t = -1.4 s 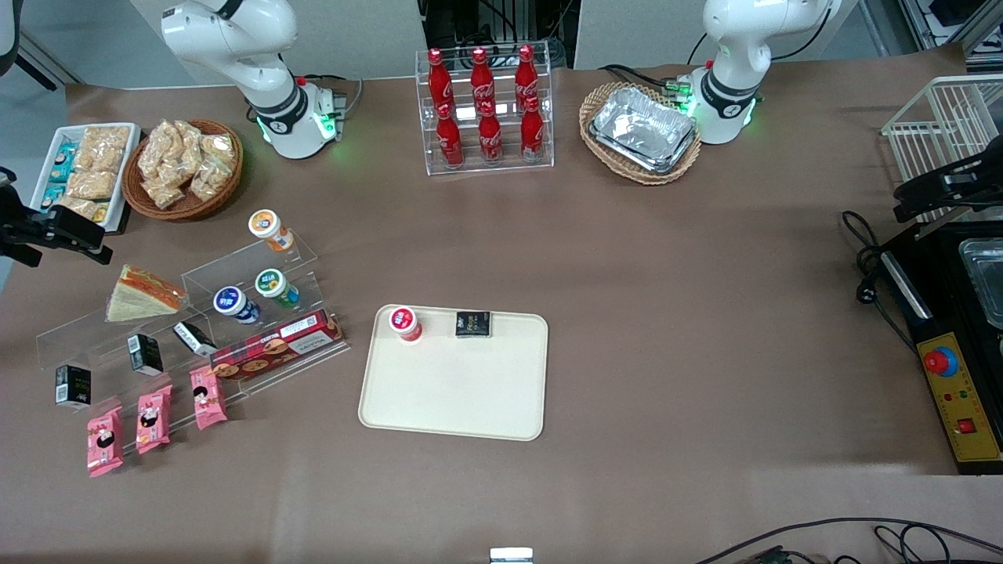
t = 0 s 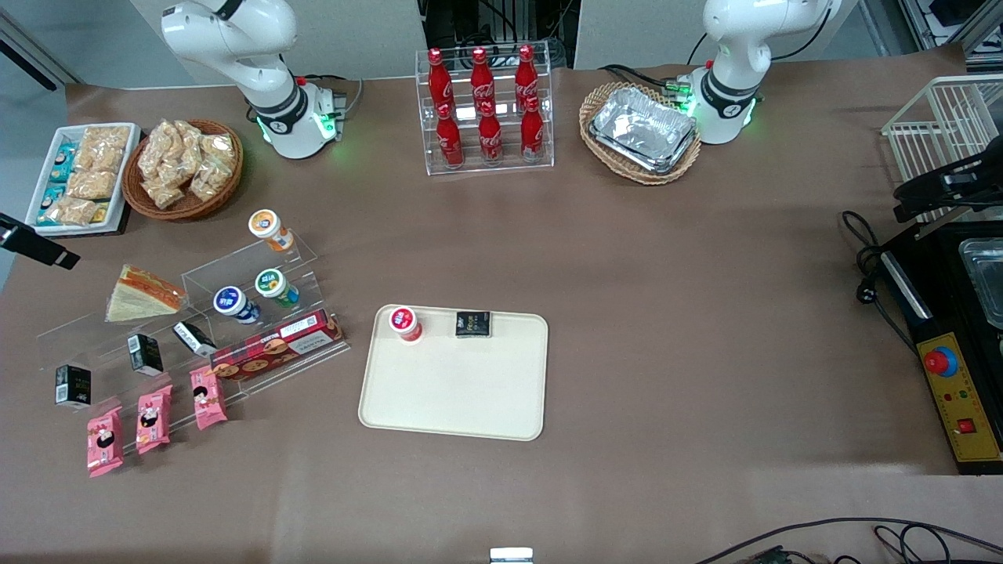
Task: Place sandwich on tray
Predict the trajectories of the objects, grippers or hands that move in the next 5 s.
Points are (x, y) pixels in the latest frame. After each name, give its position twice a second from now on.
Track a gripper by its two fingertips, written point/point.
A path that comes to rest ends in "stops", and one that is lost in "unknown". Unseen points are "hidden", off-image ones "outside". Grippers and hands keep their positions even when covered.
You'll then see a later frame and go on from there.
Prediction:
wrapped triangular sandwich: (143, 295) (143, 295) (143, 295) (143, 295) (143, 295) (143, 295) (143, 295) (143, 299) (121, 301) (93, 309) (201, 333)
gripper: (30, 238)/(76, 263) (41, 226)/(63, 272) (30, 247)/(39, 294) (56, 260)/(59, 305) (83, 267)/(81, 310) (112, 272)/(108, 313) (130, 278)/(126, 318) (136, 290)/(137, 310) (121, 296)/(122, 305) (91, 307)/(91, 315) (196, 328)/(195, 337)

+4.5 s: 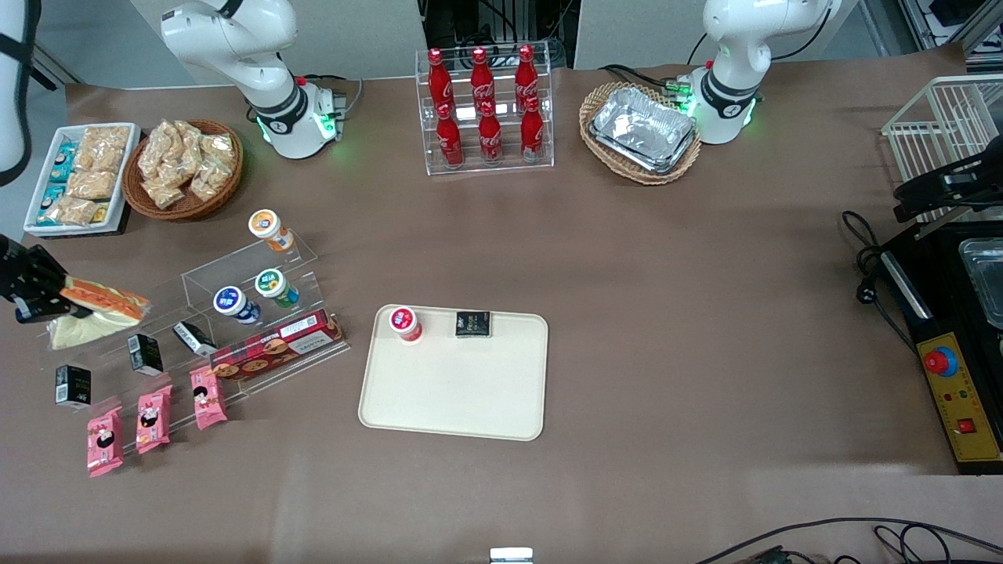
wrapped triangular sandwich: (91, 309) (199, 333) (309, 359) (408, 384) (443, 377) (456, 376) stops
gripper: (90, 307)/(90, 315) (193, 328)/(193, 336) (308, 354)/(307, 364) (404, 378)/(402, 387) (453, 372)/(453, 380) (456, 363)/(455, 385) (453, 358)/(450, 397) (458, 333)/(466, 377) (425, 269)/(454, 307) (309, 240)/(361, 256) (189, 279)/(251, 280)

